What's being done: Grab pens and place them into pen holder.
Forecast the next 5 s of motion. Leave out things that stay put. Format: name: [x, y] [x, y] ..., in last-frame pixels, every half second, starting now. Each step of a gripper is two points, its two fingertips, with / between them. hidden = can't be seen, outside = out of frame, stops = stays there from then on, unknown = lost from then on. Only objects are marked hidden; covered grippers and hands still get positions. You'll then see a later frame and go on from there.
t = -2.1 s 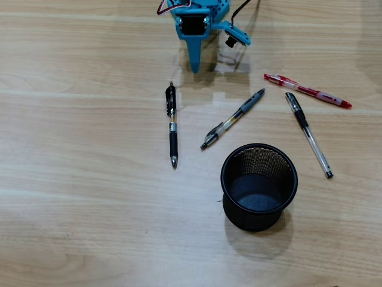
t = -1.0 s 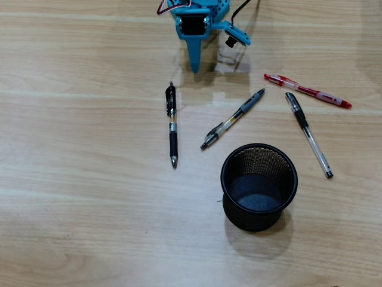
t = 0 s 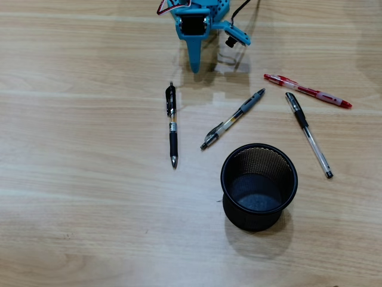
black retractable pen: [173, 124] [173, 124] [173, 124] [173, 124] [173, 124] [173, 124] [173, 124] [173, 123] [169, 100] [163, 72] [193, 71]
blue robot gripper: [195, 73]/[196, 71] [187, 53]/[189, 51] [181, 55]/[186, 55] [168, 72]/[185, 71] [154, 93]/[185, 90] [149, 108]/[184, 104] [151, 118]/[182, 114] [165, 118]/[178, 117] [164, 94]/[174, 94] [158, 65]/[169, 65] [186, 72]/[201, 72]

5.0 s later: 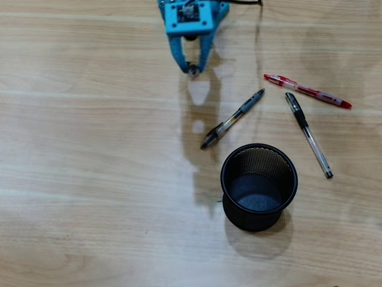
black retractable pen: [193, 71] [238, 49] [254, 104] [262, 164] [255, 204] [256, 195] stops
grey-grip retractable pen: [233, 119] [233, 119] [233, 119] [233, 119] [233, 119] [233, 119] [233, 119] [233, 119] [233, 119] [244, 124] [247, 125]
blue robot gripper: [186, 72]/[201, 72] [231, 69]/[248, 65] [247, 121]/[263, 116] [257, 163]/[276, 158] [260, 172]/[283, 164] [255, 117]/[261, 117] [242, 81]/[248, 83] [237, 75]/[248, 80] [234, 86]/[255, 96] [239, 100]/[258, 110] [242, 107]/[257, 116]

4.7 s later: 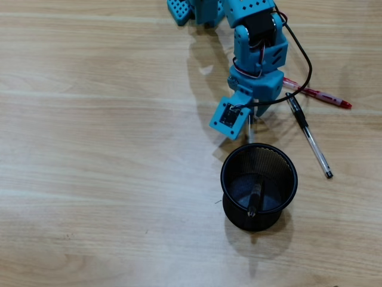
grey-grip retractable pen: [251, 127] [244, 124] [238, 120] [222, 108] [195, 67] [190, 12] [229, 22] [260, 132] [266, 179] [270, 175] [274, 171]
blue robot gripper: [240, 106]/[258, 116] [244, 108]/[255, 116] [244, 107]/[252, 113] [227, 96]/[235, 101] [199, 64]/[210, 67] [196, 26]/[209, 27] [227, 49]/[245, 44] [254, 144]/[270, 141] [249, 166]/[277, 156] [276, 129]/[294, 124] [303, 92]/[311, 91]

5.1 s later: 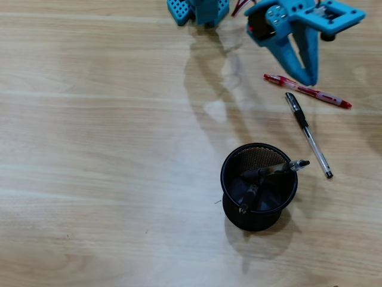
clear pen with black cap: [309, 135] [309, 135] [309, 135] [309, 135] [309, 135] [313, 134] [320, 131] [308, 114] [283, 78] [287, 101] [282, 138]
red pen: [307, 91] [307, 91] [307, 91] [307, 91] [307, 91] [310, 88] [313, 82] stops
blue robot gripper: [308, 85]/[314, 85] [350, 88]/[356, 87] [324, 97]/[329, 96] [304, 127]/[326, 119] [293, 144]/[325, 132] [303, 139]/[326, 130] [316, 133]/[324, 129] [303, 117]/[313, 113] [276, 81]/[288, 77] [276, 108]/[291, 100] [271, 149]/[288, 145]

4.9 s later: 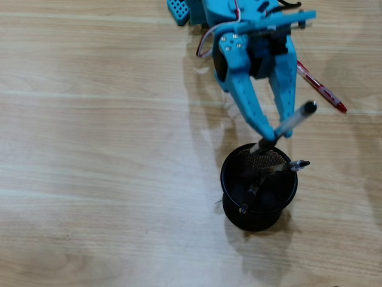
clear pen with black cap: [283, 128] [279, 178] [266, 192] [255, 203] stops
red pen: [314, 82] [314, 82] [314, 82] [314, 82] [314, 82] [314, 82] [314, 82] [314, 82] [314, 82] [317, 80] [324, 75]
blue robot gripper: [272, 140]/[288, 136] [269, 184]/[285, 178] [281, 181]/[295, 176] [290, 159]/[301, 156] [292, 69]/[298, 69] [315, 33]/[320, 31] [326, 35]/[331, 33] [324, 54]/[334, 49] [320, 80]/[336, 69] [320, 94]/[338, 81] [329, 89]/[340, 81]

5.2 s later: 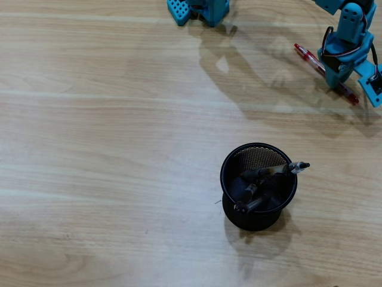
red pen: [326, 74] [303, 63] [279, 53] [260, 56] [259, 112] [261, 144] [264, 159] [266, 168] stops
blue robot gripper: [332, 87]/[340, 81] [305, 73]/[317, 67] [279, 58]/[293, 54] [257, 58]/[274, 54] [256, 113]/[273, 110] [256, 139]/[272, 137] [259, 144]/[270, 143] [260, 134]/[267, 135] [214, 91]/[219, 92] [198, 85]/[201, 84] [193, 82]/[195, 80]

